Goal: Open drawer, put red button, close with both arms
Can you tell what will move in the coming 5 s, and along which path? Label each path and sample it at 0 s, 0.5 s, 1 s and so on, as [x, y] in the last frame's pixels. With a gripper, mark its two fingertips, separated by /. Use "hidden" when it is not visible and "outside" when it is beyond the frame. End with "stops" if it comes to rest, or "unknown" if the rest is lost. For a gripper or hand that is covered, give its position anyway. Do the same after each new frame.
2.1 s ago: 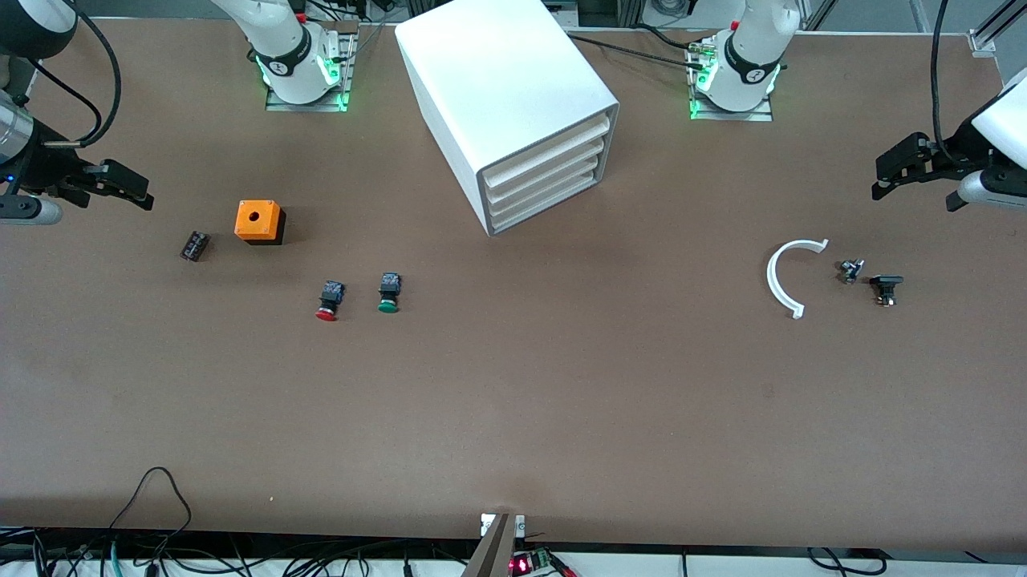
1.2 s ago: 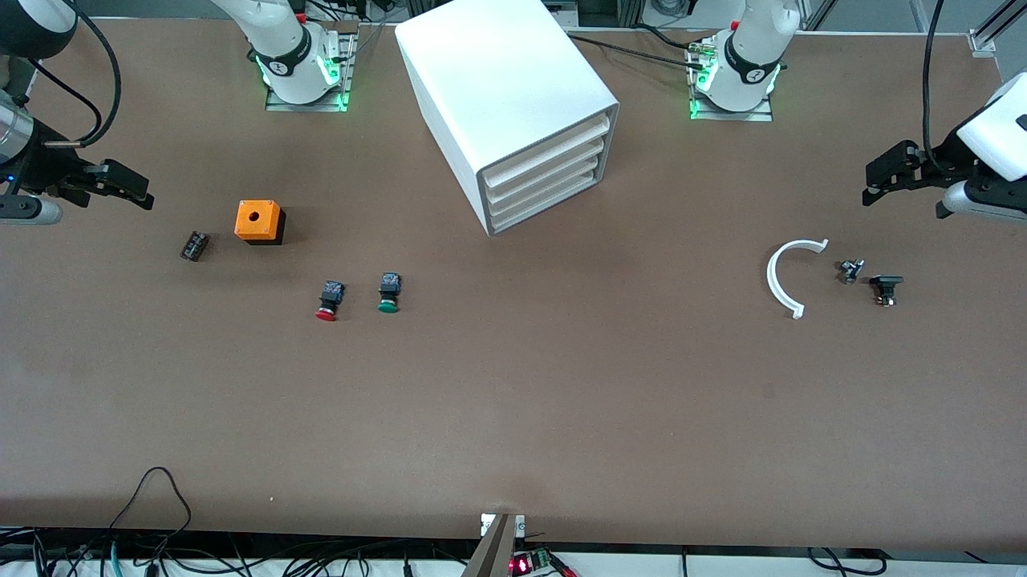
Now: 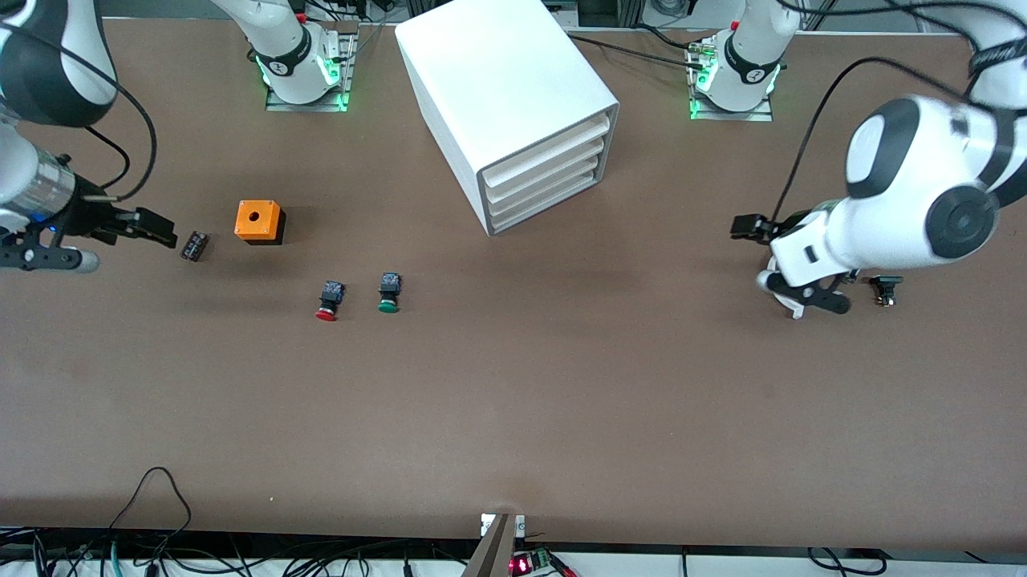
red push button: [331, 300] [331, 300] [331, 300] [331, 300] [331, 300] [331, 300] [334, 300] [340, 303] [335, 310] [347, 317] [455, 269]
white drawer: [520, 130] [520, 130] [520, 130] [520, 130] [520, 130] [521, 134] [554, 182] [568, 205] stops
robot's left gripper: [734, 233]/[781, 250] [648, 219]/[677, 226] [585, 170]/[607, 178] [560, 155]/[581, 168] [551, 151]/[567, 166] [554, 161]/[558, 164] [590, 214]/[593, 216] [604, 242]/[612, 247] [639, 271]/[659, 284] [704, 300]/[727, 315] [802, 290]/[848, 318]
robot's right gripper: [117, 240]/[172, 243] [202, 272]/[250, 276] [256, 281]/[302, 281] [284, 279]/[327, 279] [293, 282]/[334, 286] [305, 290]/[344, 296] [317, 295]/[343, 298] [330, 297]/[348, 299] [319, 305]/[338, 305] [328, 324]/[350, 314] [461, 274]/[474, 254]

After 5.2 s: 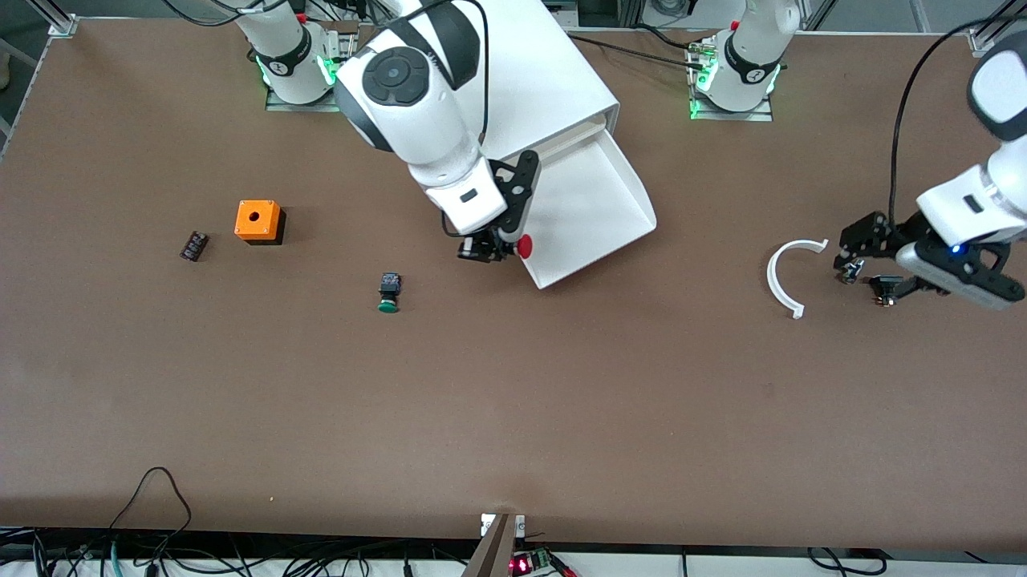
red push button: [505, 247] [532, 229] [556, 211] [566, 203] [567, 205] stops
robot's left gripper: [836, 267]/[891, 294] [854, 211]/[918, 220] [868, 189]/[937, 193] [872, 192]/[939, 195] [874, 198]/[942, 201] [897, 204]/[964, 204] [894, 217]/[958, 215] [822, 276]/[878, 278] [726, 304]/[774, 302] [646, 307]/[688, 297] [601, 277]/[640, 265]
robot's right gripper: [494, 259]/[501, 239] [548, 231]/[548, 211] [549, 228]/[545, 209] [562, 216]/[556, 199] [562, 226]/[553, 197] [561, 236]/[560, 192] [446, 307]/[472, 260] [332, 306]/[386, 276] [217, 297]/[281, 286] [88, 248]/[152, 255] [43, 207]/[104, 219]

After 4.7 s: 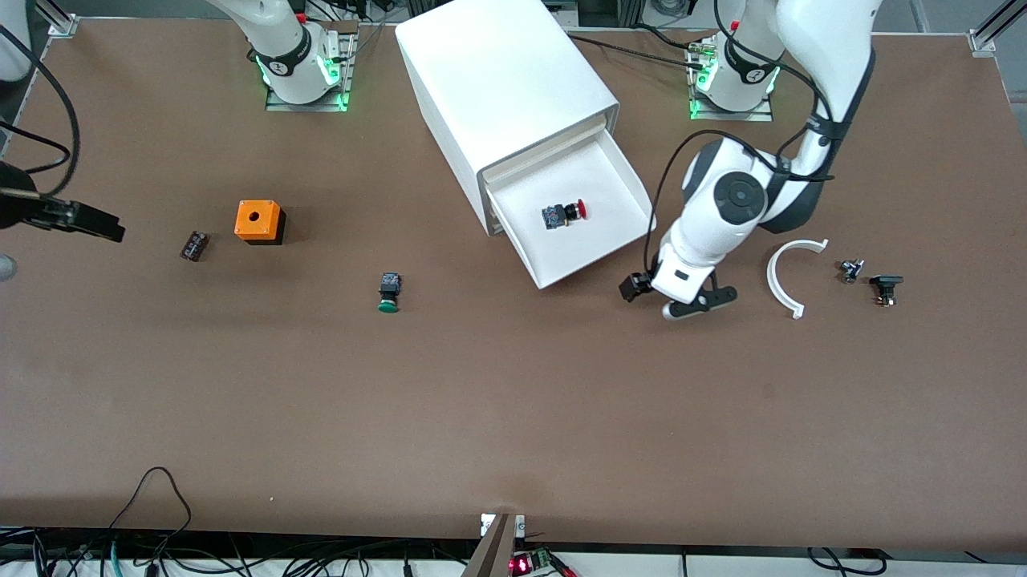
red push button: [563, 213] [555, 202] [538, 173] hidden hidden hidden hidden hidden hidden hidden hidden
white drawer: [568, 205] [557, 192] [537, 160] [530, 149] [523, 137] stops
robot's left gripper: [628, 297]/[667, 286] [585, 263]/[624, 253] [559, 226]/[599, 221] [543, 207]/[584, 205] [545, 201]/[586, 199] [560, 215]/[602, 211] [658, 265]/[703, 256] [790, 253]/[845, 251] [872, 211]/[933, 207] [885, 201]/[949, 197] [885, 197]/[950, 200]
robot's right gripper: [55, 223]/[119, 235] [44, 194]/[104, 206] [60, 187]/[118, 196] [67, 175]/[125, 182] [61, 176]/[120, 182] [59, 176]/[119, 183] [61, 177]/[120, 184] [67, 180]/[127, 186] [67, 182]/[127, 187] [66, 181]/[127, 187] [74, 181]/[135, 185]

